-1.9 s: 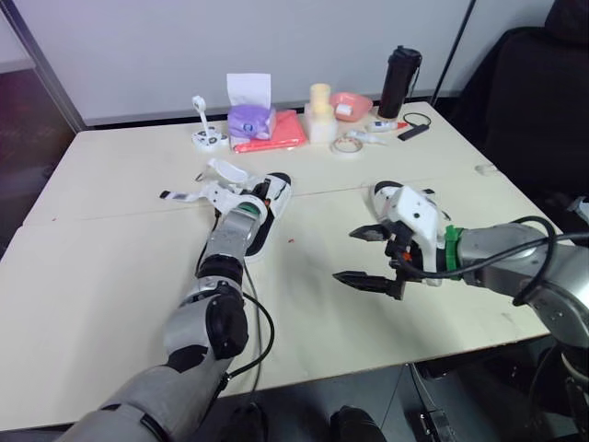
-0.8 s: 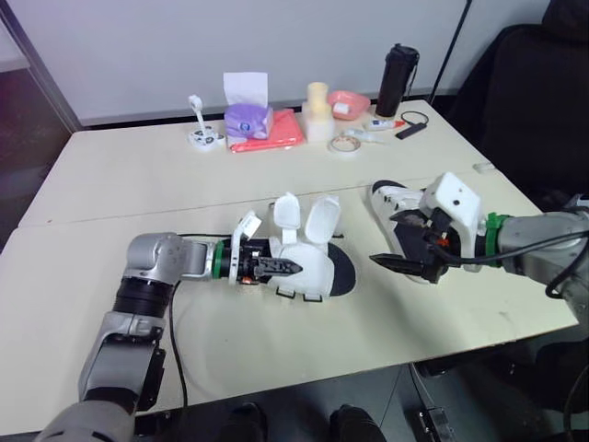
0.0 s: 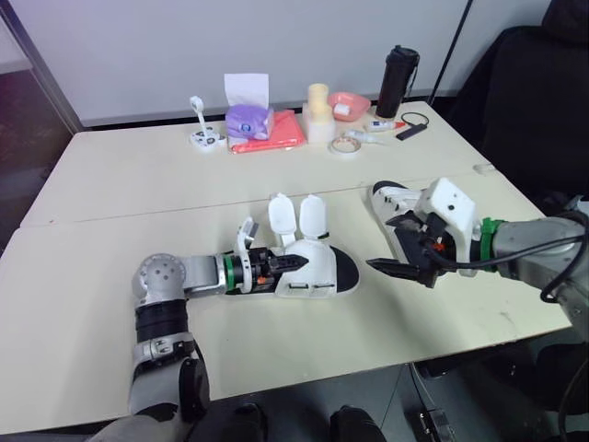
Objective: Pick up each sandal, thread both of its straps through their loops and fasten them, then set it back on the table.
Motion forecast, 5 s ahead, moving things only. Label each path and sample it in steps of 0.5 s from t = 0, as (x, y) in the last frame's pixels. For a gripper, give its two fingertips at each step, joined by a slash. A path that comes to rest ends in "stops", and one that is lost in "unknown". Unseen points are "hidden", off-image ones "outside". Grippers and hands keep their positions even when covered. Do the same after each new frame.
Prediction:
white and black sandal: (287, 270) (284, 275) (285, 281) stops
left gripper: (309, 261)/(305, 266) (306, 263)/(302, 269) (315, 274)/(309, 278) (289, 255)/(291, 271) (263, 237)/(273, 263) (243, 221)/(259, 254) (240, 210)/(259, 240) (252, 215)/(268, 235) (261, 227)/(271, 231) (256, 225)/(260, 225) (281, 204)/(284, 203)
right gripper: (385, 223)/(365, 262) (378, 227)/(360, 265) (378, 227)/(359, 265) (371, 235)/(356, 265) (363, 244)/(354, 265) (354, 254)/(349, 266) (338, 272)/(339, 277) stops

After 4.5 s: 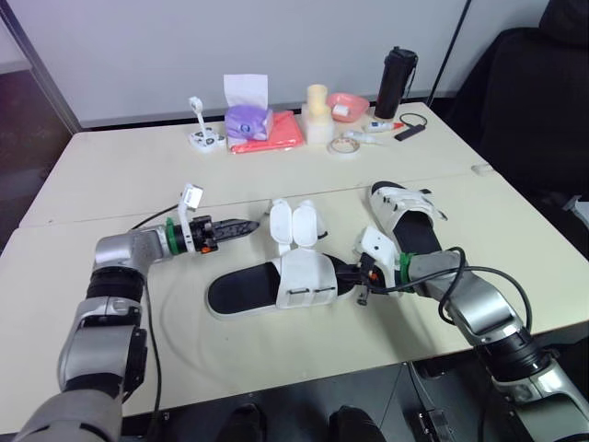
left gripper: (256, 225)/(260, 225) (281, 204)/(284, 203) (282, 180)/(287, 176) (287, 190)/(292, 188) (293, 201)/(298, 201) (299, 212)/(303, 214) (289, 282)/(292, 285) (283, 309)/(284, 314) (279, 279)/(282, 306) (261, 246)/(269, 268) (280, 238)/(288, 246)

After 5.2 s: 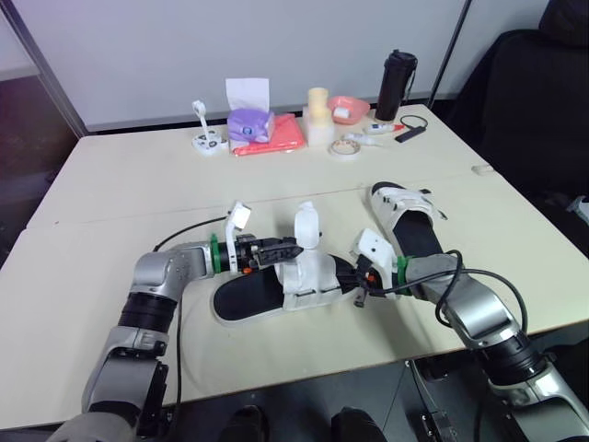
white and black sandal: (287, 285) (287, 285) (279, 286) (271, 283) stops
left gripper: (297, 240)/(304, 249) (296, 242)/(298, 246) (304, 231)/(305, 238) (274, 232)/(275, 237) (277, 217)/(278, 222) (287, 223)/(287, 229) (294, 245)/(294, 250) (298, 278)/(294, 305) (298, 306)/(292, 347) (286, 312)/(286, 338) (274, 319)/(280, 328)
right gripper: (335, 274)/(337, 280) (335, 274)/(337, 280) (332, 271)/(334, 277) (323, 275)/(325, 281) (321, 275)/(323, 281) (321, 275)/(323, 281) (322, 275)/(324, 281) (323, 275)/(324, 280) (323, 274)/(325, 279) (322, 271)/(324, 277) (321, 269)/(323, 274)

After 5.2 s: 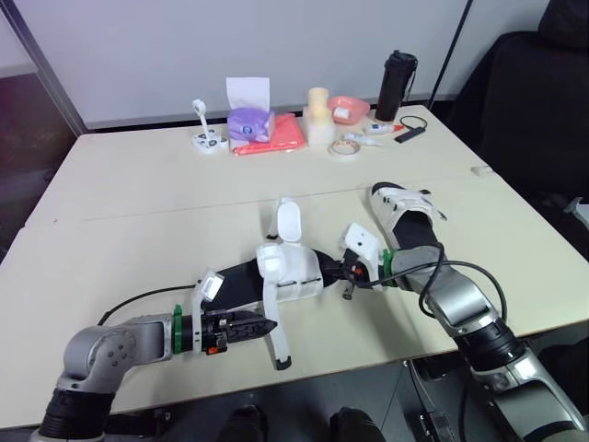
left gripper: (269, 321)/(278, 324) (282, 327)/(288, 327) (287, 325)/(292, 324) (277, 283)/(281, 281) (278, 253)/(282, 251) (290, 251)/(294, 249) (289, 262)/(293, 262) (289, 273)/(292, 274) (284, 287)/(288, 293) (264, 314)/(268, 337) (265, 314)/(272, 343)

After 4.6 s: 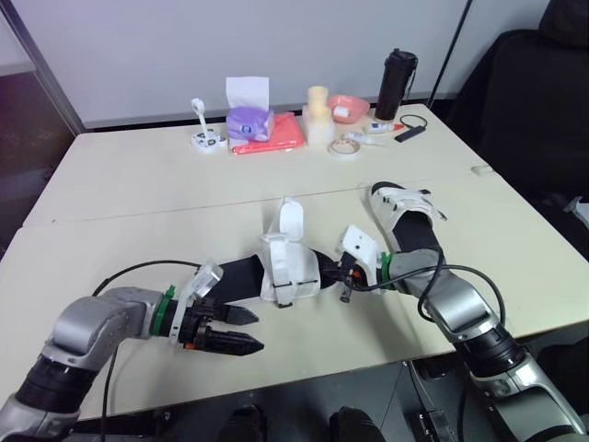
left gripper: (260, 320)/(264, 346) (266, 312)/(274, 342) (272, 305)/(285, 338) (278, 301)/(294, 335) (285, 304)/(299, 332) (291, 320)/(294, 323) (283, 351)/(285, 354) (278, 362)/(280, 365) (279, 348)/(282, 350) (287, 293)/(291, 293) (294, 248)/(298, 246)

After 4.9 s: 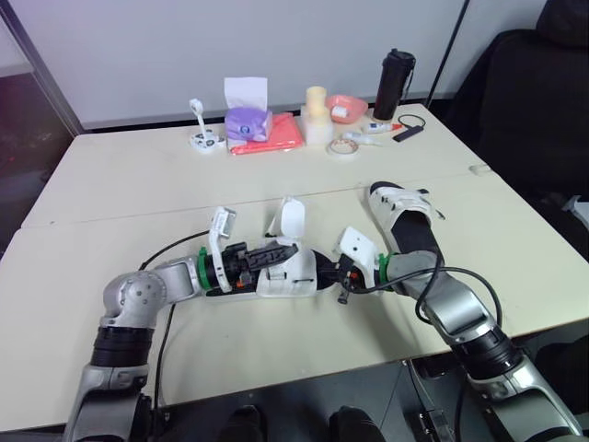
white and black sandal: (265, 272) (265, 272) (265, 272) (265, 272) (265, 272) (264, 269) (264, 269) (264, 269) (263, 269) (259, 267) (254, 266)
left gripper: (294, 250)/(298, 248) (292, 240)/(296, 237) (290, 230)/(294, 227) (284, 221)/(291, 227) (278, 211)/(282, 215) (276, 199)/(280, 202) (273, 204)/(277, 207) (270, 216)/(272, 219) (269, 226)/(271, 229) (264, 228)/(267, 230) (259, 229)/(262, 231)

